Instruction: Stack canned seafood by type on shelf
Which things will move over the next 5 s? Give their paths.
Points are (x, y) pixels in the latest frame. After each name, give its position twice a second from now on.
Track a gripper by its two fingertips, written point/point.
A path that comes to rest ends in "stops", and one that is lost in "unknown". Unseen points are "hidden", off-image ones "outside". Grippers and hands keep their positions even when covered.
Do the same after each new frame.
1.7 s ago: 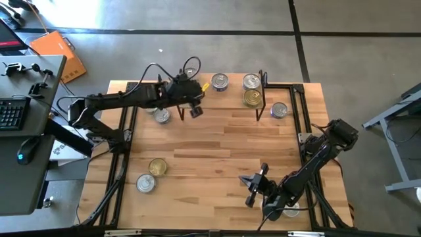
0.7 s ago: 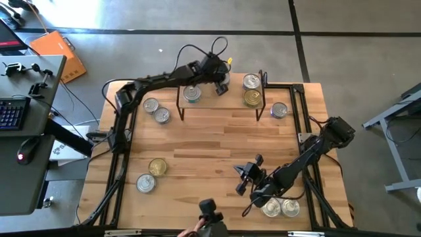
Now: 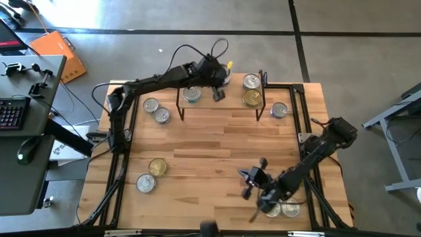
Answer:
robot's left gripper: (224, 82)/(225, 82) (227, 150)/(227, 151) (217, 177)/(217, 178) (207, 176)/(207, 176) (205, 181)/(206, 182) stops
robot's right gripper: (238, 171)/(238, 171) (271, 211)/(271, 211) (271, 201)/(271, 201) (269, 152)/(271, 148) (274, 124)/(277, 120) (280, 113)/(280, 113) (279, 115)/(279, 115) (287, 127)/(287, 127) (285, 120)/(285, 120) (283, 102)/(283, 102) (281, 105)/(281, 105)

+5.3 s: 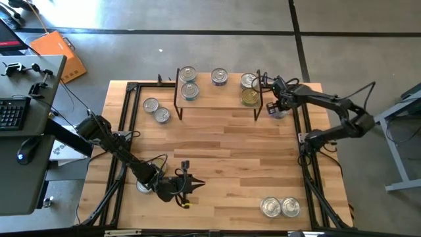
silver can with blue label: (278, 111) (282, 118) (285, 126) (283, 126) hidden hidden hidden hidden (227, 160) stops
robot's left gripper: (205, 183)/(205, 184) (205, 183)/(206, 184) (206, 183)/(206, 184) (206, 183)/(206, 184) (206, 183)/(206, 184) (206, 183)/(206, 184) (206, 183)/(206, 184) (207, 184)/(207, 184) (207, 183)/(207, 184) (217, 173)/(217, 177) (227, 166)/(225, 173)
robot's right gripper: (281, 107)/(281, 107) (287, 118)/(287, 118) (287, 125)/(287, 125) (285, 122)/(285, 122) (277, 128)/(277, 128) (285, 130)/(285, 130) (283, 131)/(283, 131) (255, 150)/(255, 150) (226, 168)/(226, 168) (234, 180)/(234, 180) (236, 180)/(236, 180)

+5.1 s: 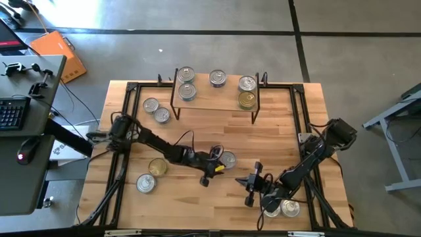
silver can with blue label: (227, 160) (225, 161) (219, 165) (217, 156) (217, 118) (215, 101) (214, 99) stops
robot's left gripper: (226, 167)/(224, 172) (223, 169)/(223, 170) (218, 174)/(218, 174) (216, 167)/(216, 167) (220, 125)/(220, 125) (217, 105)/(217, 105) (217, 104)/(217, 104) (217, 100)/(217, 105) (213, 97)/(214, 102) (201, 123)/(201, 130) (188, 156)/(188, 159)

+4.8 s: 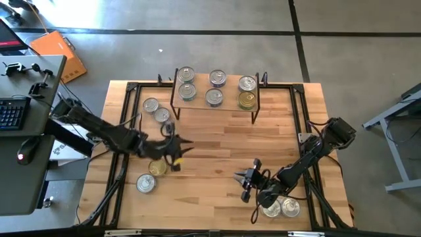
silver can with teal label: (270, 207) (270, 207) (270, 207) (270, 207) (270, 207) (270, 207) (270, 207) (270, 207) (270, 207) (255, 199) (236, 185)
robot's left gripper: (194, 142)/(194, 147) (176, 177)/(176, 180) (167, 174)/(167, 175) (170, 170)/(173, 176) (168, 151)/(173, 156) (158, 133)/(164, 138) (157, 134)/(162, 138) (168, 149)/(172, 155) (190, 164)/(192, 172) (195, 164)/(197, 172) (199, 174)/(199, 183)
robot's right gripper: (233, 177)/(234, 174) (234, 192)/(235, 181) (228, 179)/(230, 168) (227, 179)/(230, 169) (226, 176)/(229, 166) (223, 166)/(227, 157) (219, 163)/(223, 153) (228, 172)/(231, 162) (260, 205)/(260, 195) (262, 205)/(263, 205) (220, 172)/(220, 171)

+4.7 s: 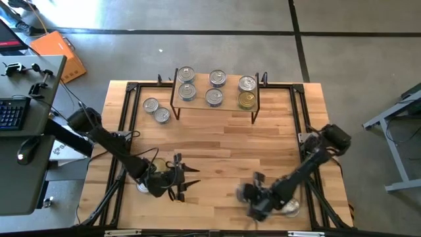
silver can with teal label: (245, 194) (230, 179) (215, 164) (209, 159) (211, 160) (208, 165) (208, 169) (207, 167) (200, 141) (192, 102) (190, 73)
robot's left gripper: (200, 171)/(201, 179) (193, 178)/(193, 186) (193, 170)/(195, 178) (208, 163)/(208, 170) (208, 164)/(208, 169) (208, 175)/(208, 175) (210, 177)/(210, 177) (211, 176)/(211, 176) (203, 163)/(203, 163) (196, 103)/(196, 103) (193, 72)/(193, 72)
robot's right gripper: (244, 194)/(244, 193) (208, 162)/(208, 162) (219, 160)/(219, 160) (232, 174)/(232, 174) (232, 175)/(232, 175) (240, 184)/(240, 184) (246, 186)/(246, 186) stops

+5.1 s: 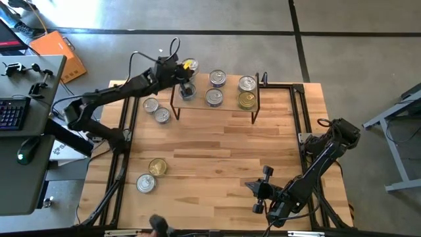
robot's left gripper: (194, 71)/(194, 71) (191, 72)/(191, 72) (192, 75)/(192, 75) (191, 75)/(191, 75) (190, 74)/(191, 77) (187, 77)/(189, 81) (196, 123)/(197, 126) (194, 167)/(194, 171) (195, 171)/(196, 174) (192, 176)/(193, 180) (168, 153)/(168, 153)
robot's right gripper: (245, 183)/(245, 183) (245, 183)/(245, 183) (246, 183)/(246, 183) (246, 183)/(246, 183) (246, 183)/(246, 183) (245, 182)/(245, 182) (242, 178)/(242, 178) (236, 178)/(237, 176) (235, 189)/(238, 182) (231, 185)/(233, 178) (225, 180)/(228, 173)

